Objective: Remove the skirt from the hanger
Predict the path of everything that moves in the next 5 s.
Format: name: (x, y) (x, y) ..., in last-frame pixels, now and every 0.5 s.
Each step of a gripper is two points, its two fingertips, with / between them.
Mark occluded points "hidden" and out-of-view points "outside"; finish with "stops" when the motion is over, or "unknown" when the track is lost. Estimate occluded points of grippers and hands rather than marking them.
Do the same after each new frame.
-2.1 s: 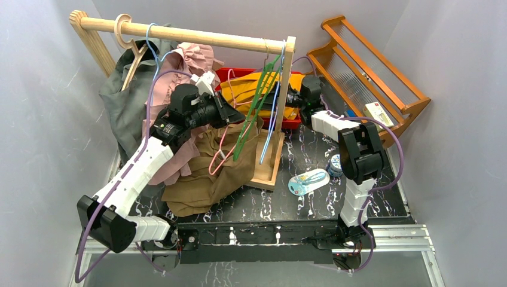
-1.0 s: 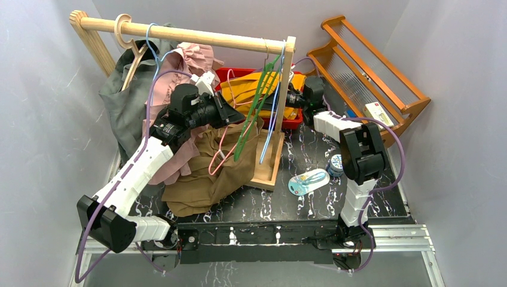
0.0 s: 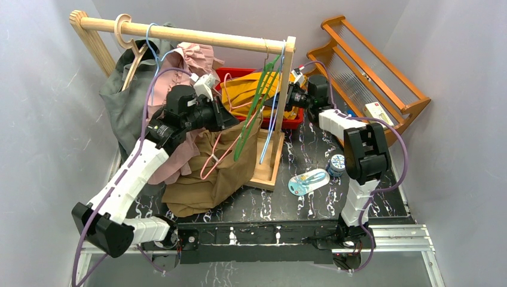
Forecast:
brown skirt: (212, 168) (214, 167) (215, 168) (216, 168) (217, 168) (218, 167) (219, 166) (220, 165) (221, 164) (222, 162) (224, 159)
pink wire hanger: (230, 129) (227, 115) (233, 98) (230, 83) (233, 81) (237, 79) (239, 76) (240, 72) (240, 69) (234, 67) (227, 69)
pink ruffled skirt: (178, 112) (178, 112) (177, 112) (176, 111) (175, 111) (172, 110) (172, 111) (173, 111) (174, 112) (170, 112) (166, 112)
robot's left gripper: (238, 121)/(238, 121) (232, 112)/(233, 112) (237, 93)/(238, 93) (234, 81)/(234, 81) (232, 71)/(233, 71) (241, 68)/(241, 67) (244, 57)/(244, 57) (246, 57)/(246, 57) (245, 57)/(246, 57) (241, 57)/(241, 57) (236, 57)/(237, 57)
robot's right gripper: (264, 103)/(264, 103) (266, 102)/(266, 102) (260, 107)/(260, 107) (260, 110)/(260, 110) (257, 105)/(261, 105) (262, 104)/(267, 102) (258, 111)/(260, 106) (251, 116)/(251, 113) (249, 119)/(249, 119) stops

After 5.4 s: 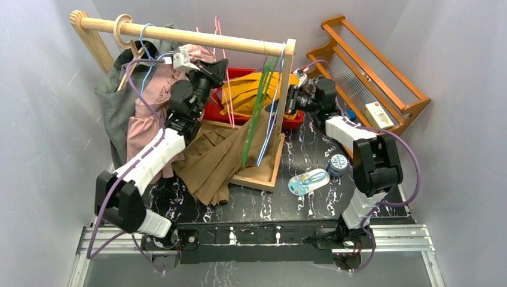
brown skirt: (226, 157) (253, 132) (280, 108) (307, 97) (305, 125) (304, 132) (303, 133) (301, 133) (298, 130) (298, 94) (282, 77)
pink wire hanger: (221, 70) (218, 85) (215, 100) (214, 105) (215, 107) (215, 110) stops
pink ruffled skirt: (162, 113) (165, 112) (167, 111) (175, 110) stops
robot's left gripper: (226, 60)/(226, 60) (222, 83)/(223, 83) (221, 95)/(221, 95) (220, 97)/(221, 97) (221, 98)/(221, 98) (222, 102)/(222, 102) stops
robot's right gripper: (265, 108)/(265, 108) (285, 60)/(285, 60) (316, 38)/(316, 38) (327, 24)/(327, 24) (291, 94)/(291, 94) (300, 124)/(312, 126) (293, 128)/(311, 132) (298, 137)/(298, 137) (298, 109)/(298, 109) (291, 46)/(291, 46) (272, 33)/(272, 33)

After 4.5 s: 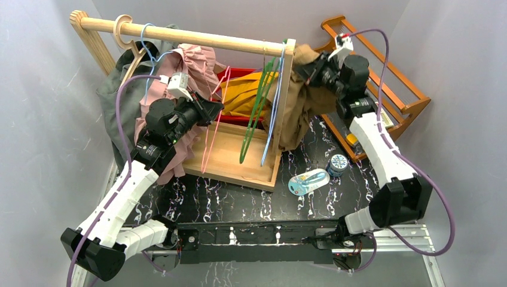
brown skirt: (299, 95) (283, 78) (269, 73) (257, 76) (252, 91) stops
pink wire hanger: (215, 112) (215, 112) (215, 112) (215, 112) (215, 112) (215, 109) (207, 103) (227, 100) (250, 95) (245, 85) (246, 92)
robot's left gripper: (221, 104)/(222, 104) (221, 103)/(222, 103) (221, 103)/(222, 103) (221, 104)/(221, 104) (222, 102)/(222, 102) (222, 95)/(222, 95) (214, 89)/(215, 89) (240, 70)/(241, 70) (264, 85)/(264, 85) (260, 77)/(261, 77) (248, 97)/(262, 98)
robot's right gripper: (296, 68)/(296, 68) (280, 38)/(280, 38) (267, 17)/(267, 17) (253, 79)/(253, 79) (258, 99)/(258, 99) (261, 100)/(272, 104) (281, 98)/(295, 103) (286, 98)/(301, 103) stops

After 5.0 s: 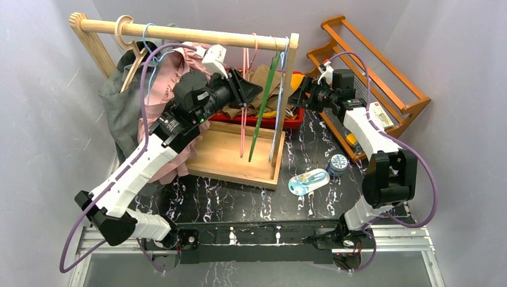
pink ruffled skirt: (175, 112) (176, 112) (176, 113) (177, 113) (174, 113) (174, 113) (175, 113) (180, 112) (184, 111) (185, 106) (191, 125)
light blue wire hanger: (161, 67) (162, 68) (163, 68) (164, 69) (166, 69) (167, 69) (168, 69) (168, 69) (168, 69) (170, 64) (180, 87)
grey garment: (138, 106) (139, 107) (140, 108) (141, 109) (141, 109) (141, 109) (142, 110) (146, 113) (154, 114) (156, 114) (153, 111)
robot's left gripper: (257, 87)/(261, 87) (218, 106)/(242, 112) (181, 86)/(212, 91) (166, 73)/(199, 75) (159, 68)/(193, 70) (143, 63)/(178, 63) (156, 71)/(171, 70) (164, 66)/(170, 65) (168, 64)/(169, 64) (164, 59)/(165, 59) (182, 97)/(183, 97)

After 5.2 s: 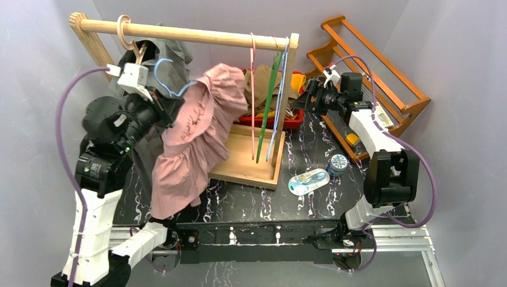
pink ruffled skirt: (195, 137) (227, 162) (234, 163) (237, 164) stops
light blue wire hanger: (185, 101) (222, 118) (235, 119) (243, 119) (246, 118) (242, 123) (240, 122) (241, 123) (241, 125) (241, 127) (240, 130)
grey garment: (151, 109) (149, 105) (148, 101) stops
robot's left gripper: (183, 98)/(184, 98) (221, 112)/(221, 112) (240, 120)/(240, 120) (244, 116)/(245, 116) (245, 117)/(245, 116) (246, 117)/(247, 117) (237, 127)/(237, 127) (239, 121)/(239, 121) (241, 128)/(241, 128) (239, 131)/(239, 131) (239, 133)/(239, 133)
robot's right gripper: (291, 105)/(303, 109) (287, 102)/(295, 107) (276, 105)/(281, 108) (268, 108)/(273, 109) (260, 116)/(267, 116) (267, 114)/(267, 114) (270, 110)/(270, 110) (269, 106)/(269, 106) (271, 105)/(271, 105) (269, 108)/(269, 108) (268, 99)/(268, 99)

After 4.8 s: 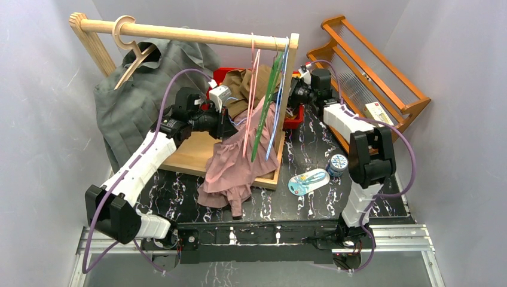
pink ruffled skirt: (242, 159) (234, 164) (234, 160) (233, 160) (233, 158) (232, 156) (228, 160) (233, 157) (233, 159) (235, 161) (262, 134)
light blue wire hanger: (242, 128) (237, 132) (236, 129) (235, 127) (236, 124) (238, 121) (236, 125) (234, 118) (227, 105) (223, 95) (218, 101)
robot's left gripper: (239, 134)/(239, 134) (232, 134)/(233, 134) (226, 128)/(226, 129) (224, 129)/(225, 129) (222, 121)/(223, 121) (230, 123)/(231, 123) (228, 125)/(229, 125) (223, 121)/(224, 121) (216, 112)/(217, 112) (218, 89)/(218, 89) (202, 107)/(203, 107)
robot's right gripper: (269, 98)/(269, 98) (270, 114)/(270, 114) (288, 106)/(288, 106) (267, 105)/(267, 105) (262, 105)/(269, 109) (259, 98)/(272, 100) (266, 109)/(268, 110) (285, 109)/(285, 109) (277, 113)/(277, 113) (272, 102)/(272, 102) (304, 61)/(304, 61)

